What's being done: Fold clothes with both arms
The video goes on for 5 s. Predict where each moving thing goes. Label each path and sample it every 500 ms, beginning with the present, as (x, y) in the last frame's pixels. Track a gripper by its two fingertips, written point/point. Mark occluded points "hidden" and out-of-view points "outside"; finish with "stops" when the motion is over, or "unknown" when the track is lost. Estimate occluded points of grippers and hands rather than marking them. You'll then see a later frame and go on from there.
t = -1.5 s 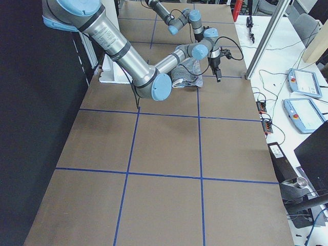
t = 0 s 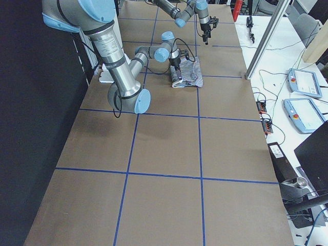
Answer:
robot's left gripper: (209, 39)/(206, 46) (209, 39)/(206, 45) (209, 39)/(207, 45) (210, 38)/(207, 44) (207, 26)/(203, 32) outside/(204, 5) outside/(192, 2) (183, 1)/(181, 5) (185, 0)/(183, 4) stops
robot's right gripper: (179, 73)/(181, 80) (176, 77)/(177, 84) (179, 77)/(180, 84) (181, 72)/(183, 79) (197, 76)/(201, 85) (207, 112)/(215, 125) (192, 145)/(198, 162) (185, 152)/(189, 170) (183, 152)/(186, 169) (178, 153)/(181, 170) (175, 155)/(177, 172)

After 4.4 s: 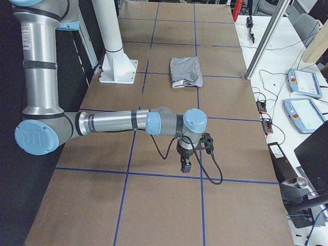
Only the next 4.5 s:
robot's right gripper: (180, 152)/(183, 169) (175, 154)/(178, 172) (174, 156)/(176, 174) (168, 160)/(170, 177) stops

